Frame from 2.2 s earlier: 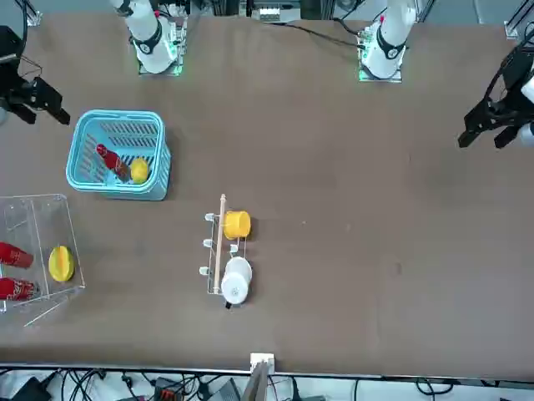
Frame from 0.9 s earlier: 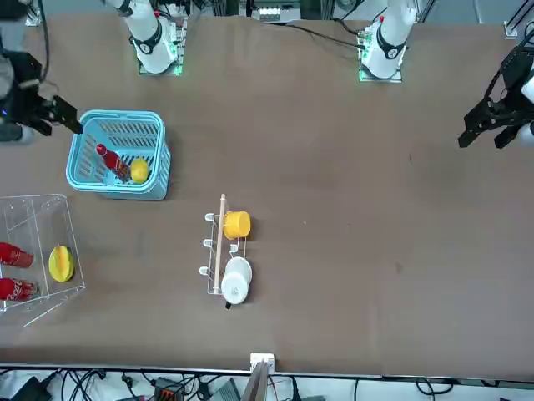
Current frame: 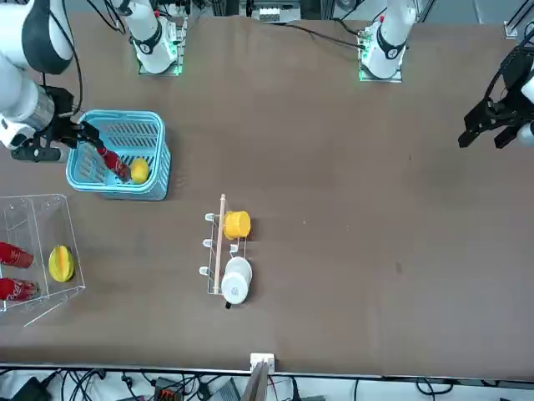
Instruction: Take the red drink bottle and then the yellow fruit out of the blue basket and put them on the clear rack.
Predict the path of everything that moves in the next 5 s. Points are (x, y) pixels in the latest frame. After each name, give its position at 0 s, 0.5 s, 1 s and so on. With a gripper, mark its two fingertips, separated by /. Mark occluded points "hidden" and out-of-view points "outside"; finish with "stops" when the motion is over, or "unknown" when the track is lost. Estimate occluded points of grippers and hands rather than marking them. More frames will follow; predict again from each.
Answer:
red drink bottle: (113, 163) (113, 163) (113, 163) (113, 163) (113, 163) (114, 163) (100, 161) (81, 159) (63, 156) (28, 164) (9, 173)
left gripper: (102, 146)/(74, 147) (107, 149)/(83, 149) (112, 151)/(89, 151) (115, 152)/(93, 152) (115, 153)/(97, 154) (113, 154)/(101, 155) (97, 150)/(85, 151) (77, 145)/(63, 146) (57, 140)/(41, 140) (20, 146)/(8, 146) outside

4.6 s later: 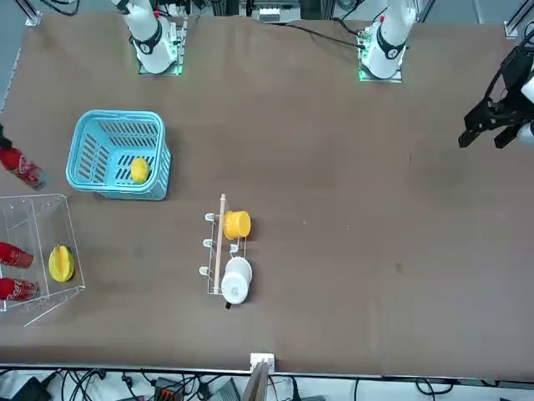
red drink bottle: (19, 165) (6, 175) (3, 194) (3, 206) (5, 210) (6, 212) stops
left gripper: (11, 147)/(0, 147) outside outside outside outside outside outside outside outside outside (29, 154)/(0, 154)

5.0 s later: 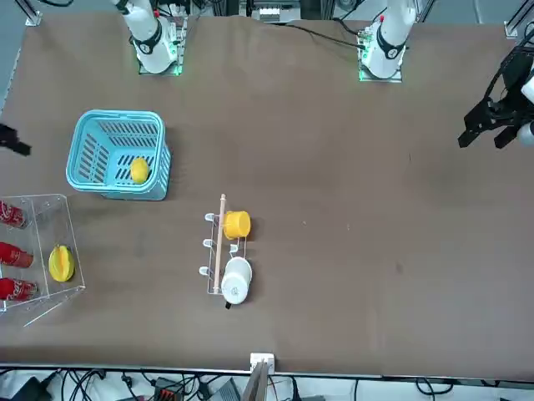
left gripper: (29, 154)/(0, 154) (67, 148)/(40, 149) (106, 142)/(79, 144) (125, 147)/(101, 149) (135, 155)/(113, 157) (141, 162)/(120, 164) (146, 167)/(126, 169) (149, 170)/(129, 172) stops

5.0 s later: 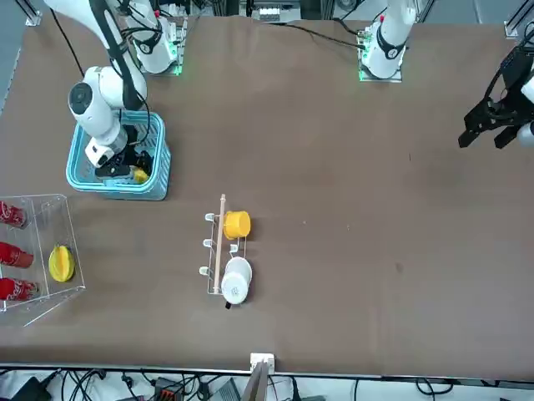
yellow lemon: (139, 170) (131, 164) (114, 157) (81, 153) (58, 180) (52, 209) (55, 220) stops
left gripper: (149, 173)/(132, 175) (142, 166)/(122, 168) (127, 158)/(104, 160) (96, 155)/(68, 156) (75, 180)/(45, 185) (68, 208)/(40, 215) (70, 217)/(45, 225) (72, 218)/(48, 226) stops

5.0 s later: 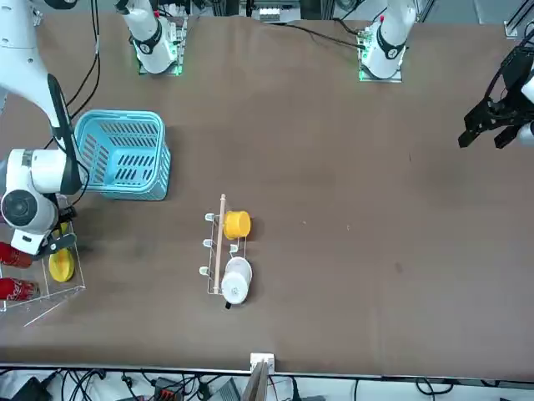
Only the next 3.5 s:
left gripper: (74, 216)/(46, 228) (75, 216)/(45, 228) (74, 215)/(42, 228) (68, 215)/(36, 226) (63, 214)/(29, 224) (58, 208)/(22, 216) (54, 183)/(18, 187) (49, 159)/(13, 158)

